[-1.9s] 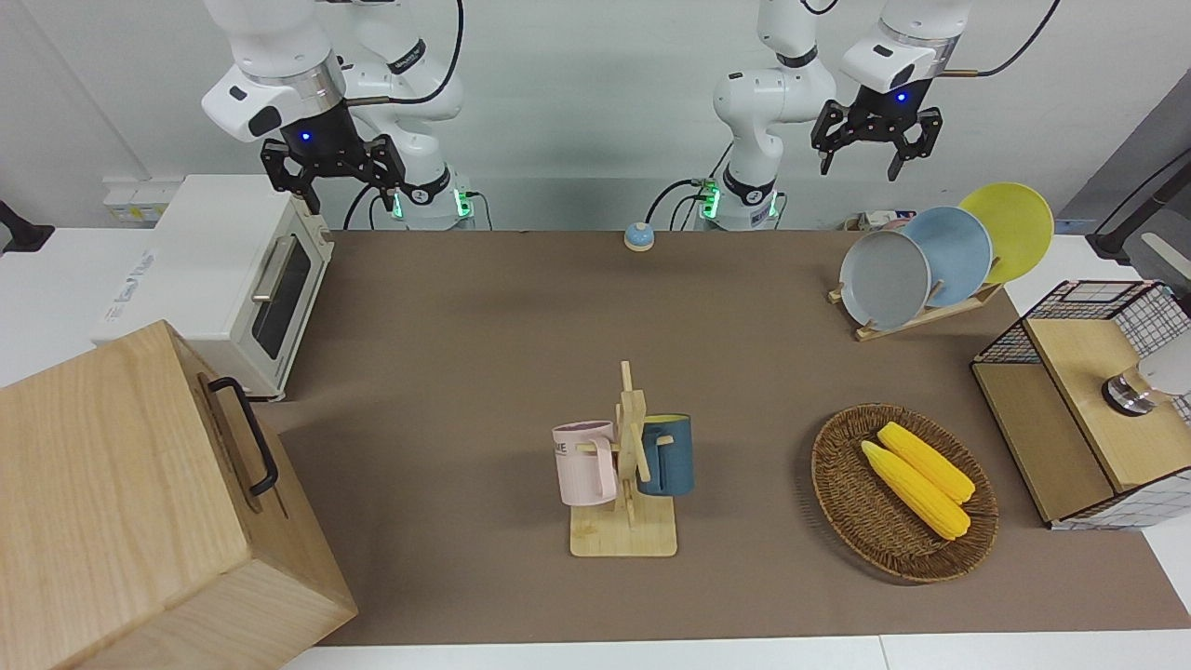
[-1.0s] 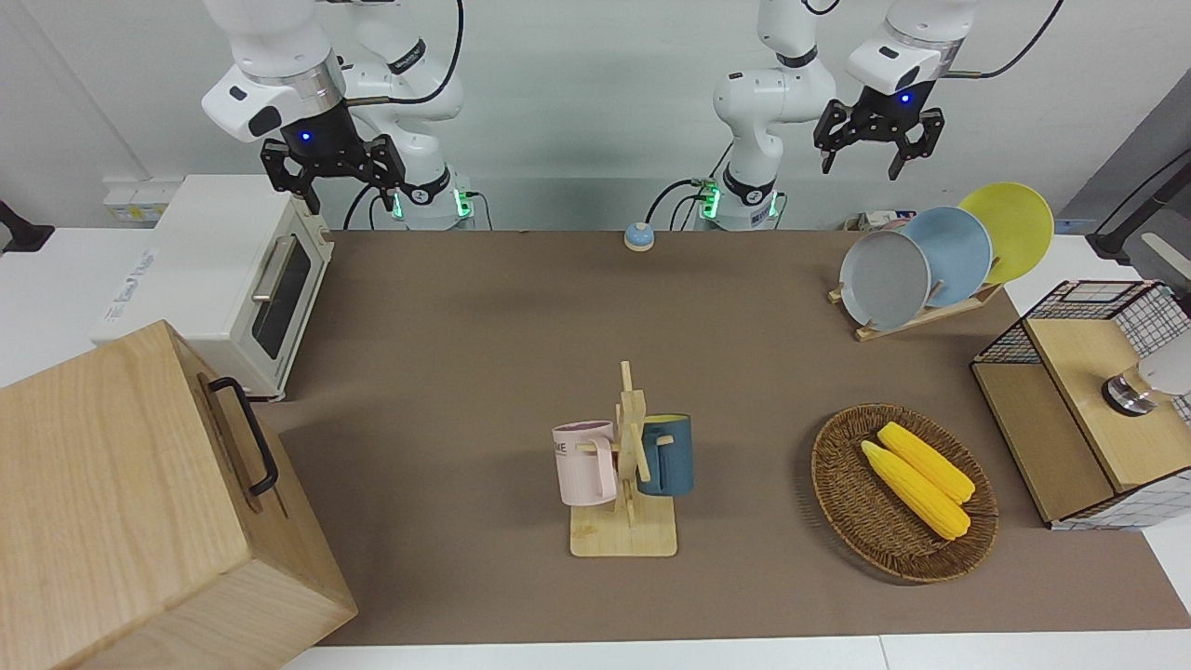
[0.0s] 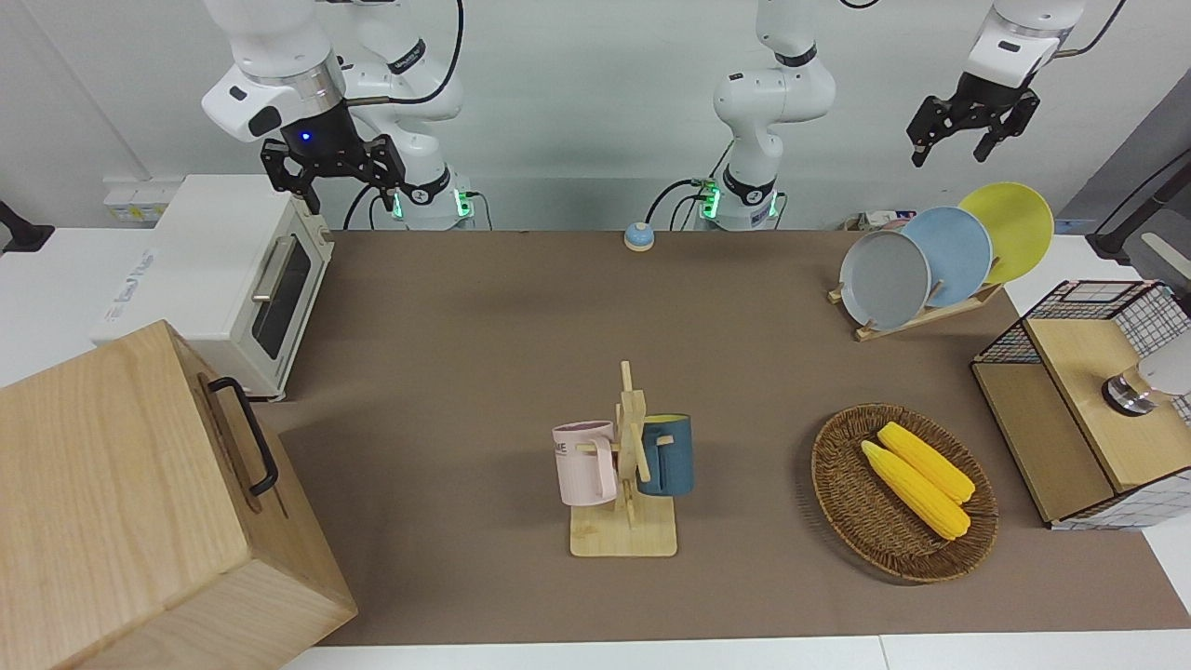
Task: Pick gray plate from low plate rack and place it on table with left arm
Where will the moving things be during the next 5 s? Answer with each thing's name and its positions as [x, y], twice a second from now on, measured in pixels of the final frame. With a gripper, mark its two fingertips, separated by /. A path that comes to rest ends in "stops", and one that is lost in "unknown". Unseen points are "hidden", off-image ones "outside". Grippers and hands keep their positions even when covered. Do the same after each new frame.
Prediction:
gray plate: [886, 281] [886, 281] [886, 281] [886, 281] [886, 281] [886, 280] [884, 277] [884, 276] [887, 271] [895, 249] [877, 226]
robot's left gripper: [918, 162]/[976, 157] [919, 203]/[972, 197] [903, 232]/[953, 226] [892, 250]/[939, 244] [883, 260]/[930, 255] [888, 260]/[932, 255] [905, 264]/[913, 263] [904, 263]/[911, 262] [906, 255]/[911, 255] [916, 231]/[922, 231] [898, 208]/[905, 208]

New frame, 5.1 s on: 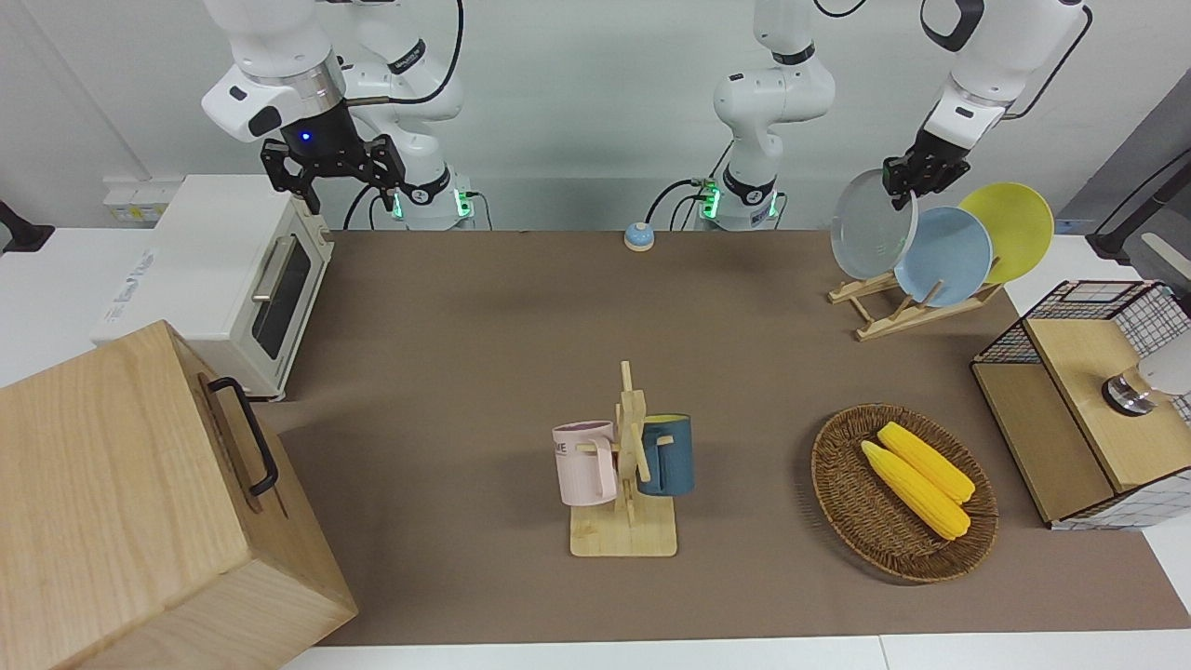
gray plate: [875, 223] [831, 211] [803, 211] [786, 222] [777, 241] [768, 258] [762, 271] [759, 279] [755, 284] stops
robot's left gripper: [895, 207]/[901, 206] [855, 196]/[861, 197] [828, 199]/[833, 200] [810, 213]/[815, 214] [802, 237]/[805, 240] [795, 256]/[799, 258] [788, 272]/[791, 274] [788, 276]/[791, 278] [782, 272]/[803, 286] [794, 272]/[824, 292] [835, 261]/[873, 278]

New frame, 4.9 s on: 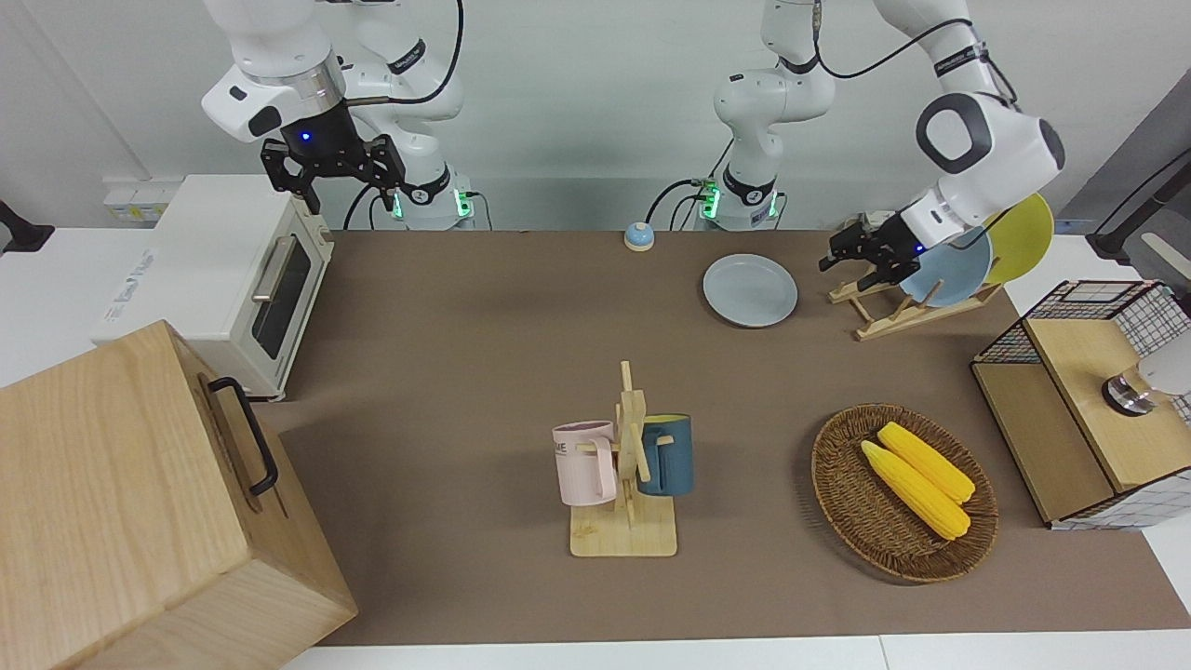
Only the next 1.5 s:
robot's left gripper: [822, 268]/[857, 287] [873, 234]/[918, 248] [894, 196]/[949, 208] [887, 186]/[944, 198]

